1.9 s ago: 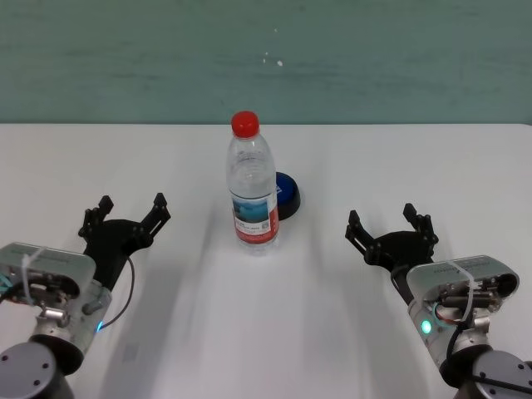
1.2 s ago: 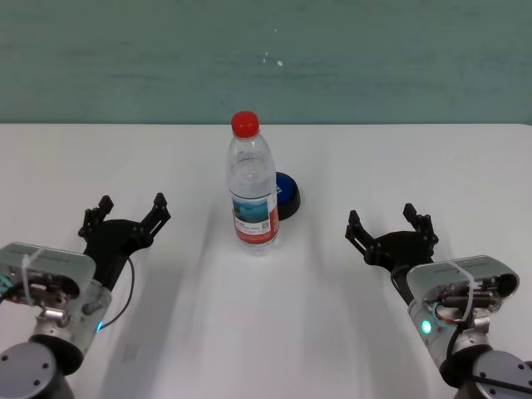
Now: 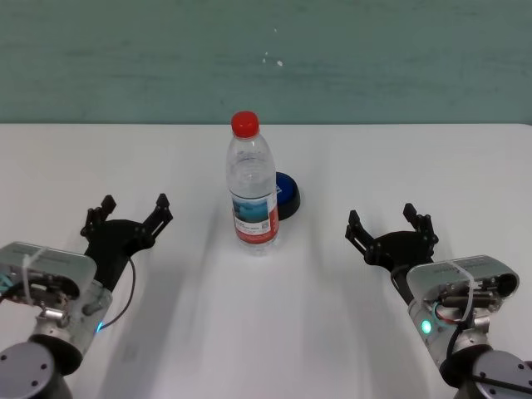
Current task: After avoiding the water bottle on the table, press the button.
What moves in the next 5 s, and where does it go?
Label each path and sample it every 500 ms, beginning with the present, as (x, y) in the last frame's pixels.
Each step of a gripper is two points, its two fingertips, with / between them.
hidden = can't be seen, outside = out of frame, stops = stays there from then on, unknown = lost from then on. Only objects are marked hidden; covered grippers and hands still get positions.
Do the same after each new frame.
robot's left gripper: (99, 188)/(153, 196) (106, 187)/(159, 196) (106, 184)/(160, 195) (103, 190)/(158, 203) (104, 199)/(160, 214) (112, 212)/(167, 228) (127, 219)/(181, 237) (137, 213)/(190, 235) (144, 208)/(195, 230) (149, 206)/(200, 229) (153, 205)/(204, 228)

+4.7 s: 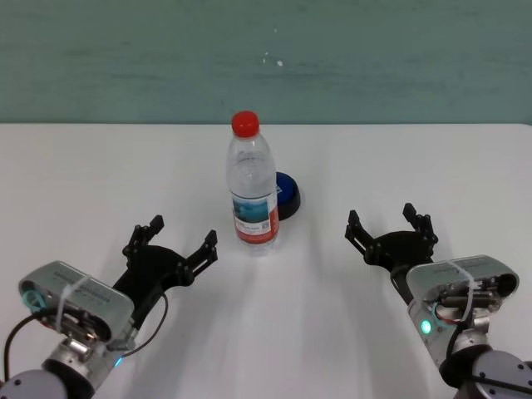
robot's left gripper: (151, 206)/(202, 229) (155, 204)/(205, 227) (159, 201)/(210, 225) (162, 200)/(212, 224) (161, 200)/(211, 223) (152, 201)/(203, 223) (135, 201)/(188, 221) (121, 192)/(175, 212) (118, 183)/(172, 203) (119, 177)/(173, 197) (120, 172)/(173, 192)

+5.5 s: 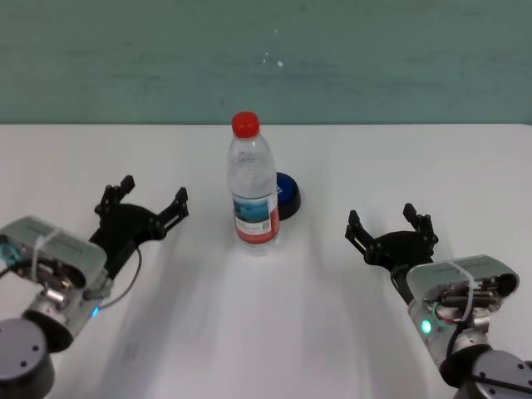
robot's left gripper: (120, 164)/(171, 185) (123, 152)/(174, 174) (136, 142)/(185, 166) (144, 138)/(192, 163) (149, 133)/(197, 160) (152, 129)/(200, 156) (154, 124)/(200, 151) (156, 121)/(202, 149) (162, 119)/(207, 148) (165, 118)/(210, 146) (169, 117)/(213, 145)

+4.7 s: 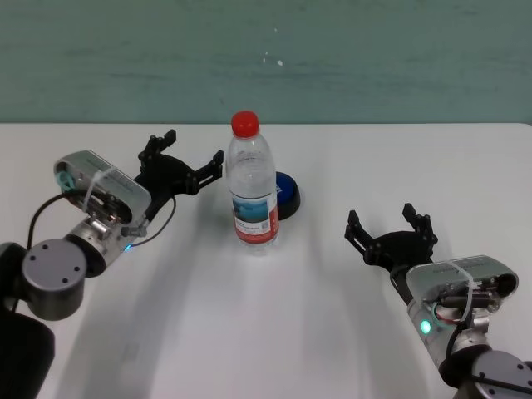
robot's left gripper: (166, 117)/(211, 146) (170, 116)/(214, 145) (172, 116)/(215, 145) (171, 117)/(214, 146) (169, 118)/(213, 146) (162, 117)/(206, 145) (148, 116)/(194, 142) (128, 118)/(176, 142) (105, 125)/(156, 146) (92, 135)/(145, 155) (88, 146)/(142, 165)

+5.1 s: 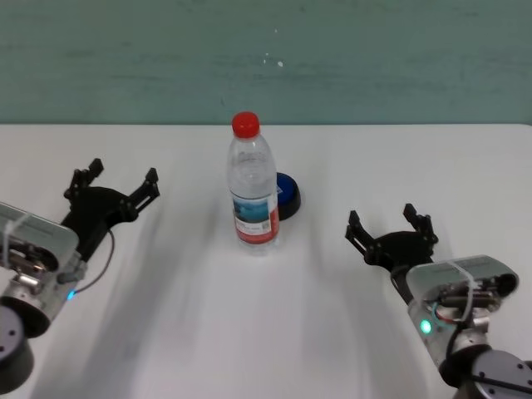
robot's left gripper: (88, 149)/(142, 167) (92, 156)/(146, 174) (100, 162)/(155, 181) (113, 171)/(167, 190) (129, 180)/(183, 199) (139, 184)/(192, 205) stops

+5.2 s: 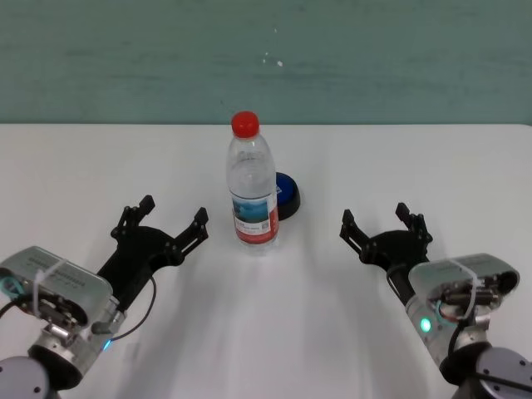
robot's right gripper: (344, 207)/(395, 201) (346, 201)/(396, 194) (345, 191)/(394, 185) (344, 180)/(392, 173) (344, 169)/(392, 162) (340, 165)/(386, 156) (333, 159)/(379, 150) (325, 148)/(369, 138) (308, 146)/(351, 135) (298, 144)/(340, 132) (291, 142)/(332, 129)

